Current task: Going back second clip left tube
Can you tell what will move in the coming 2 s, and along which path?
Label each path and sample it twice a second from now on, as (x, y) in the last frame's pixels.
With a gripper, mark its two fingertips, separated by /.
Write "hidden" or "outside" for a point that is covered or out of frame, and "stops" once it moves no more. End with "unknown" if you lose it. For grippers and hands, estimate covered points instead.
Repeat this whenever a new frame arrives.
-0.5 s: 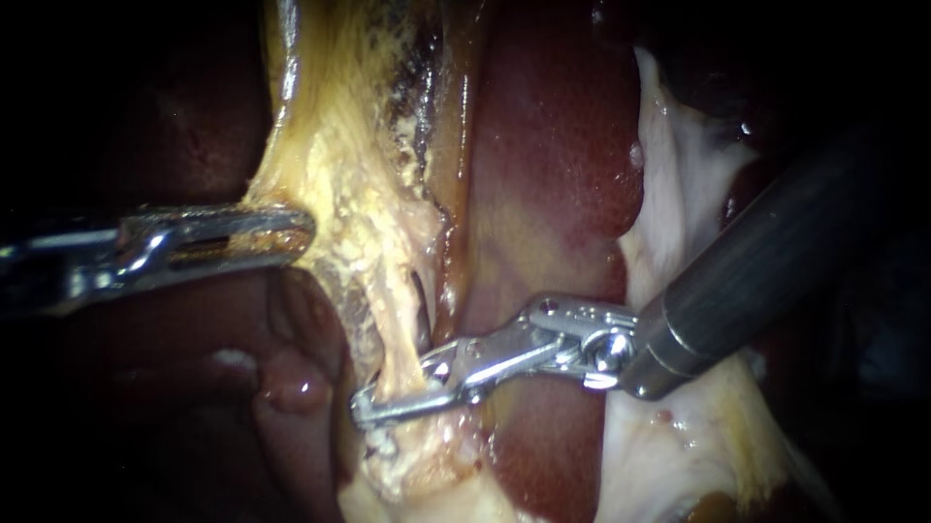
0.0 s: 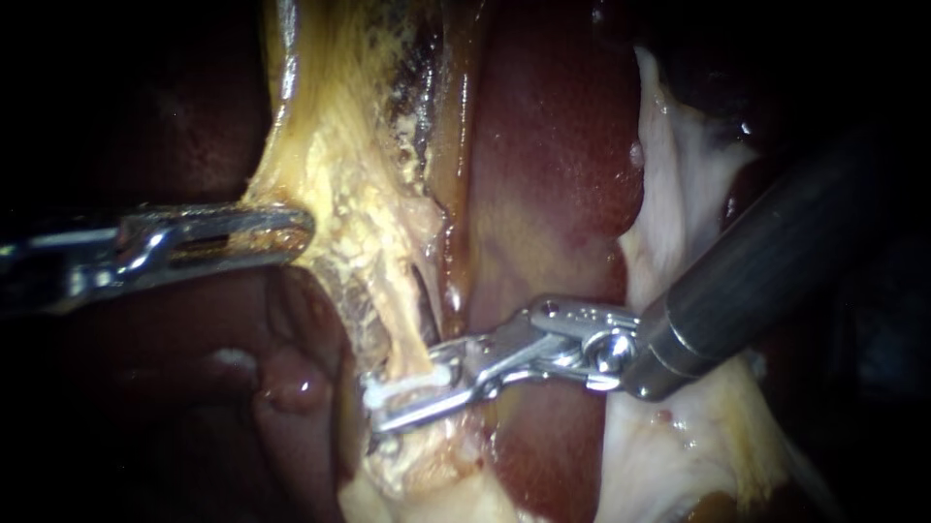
yellowish gallbladder with tubes: (364, 189) (361, 189) (359, 189) (374, 188) (400, 186)
left gripper: (308, 219)/(311, 240) (305, 219)/(308, 240) (304, 221)/(307, 241) (333, 217)/(336, 236) (376, 211)/(380, 229)
right gripper: (365, 379)/(377, 430) (420, 327)/(441, 400) (522, 278)/(543, 370) (551, 249)/(570, 349) (561, 239)/(579, 341)

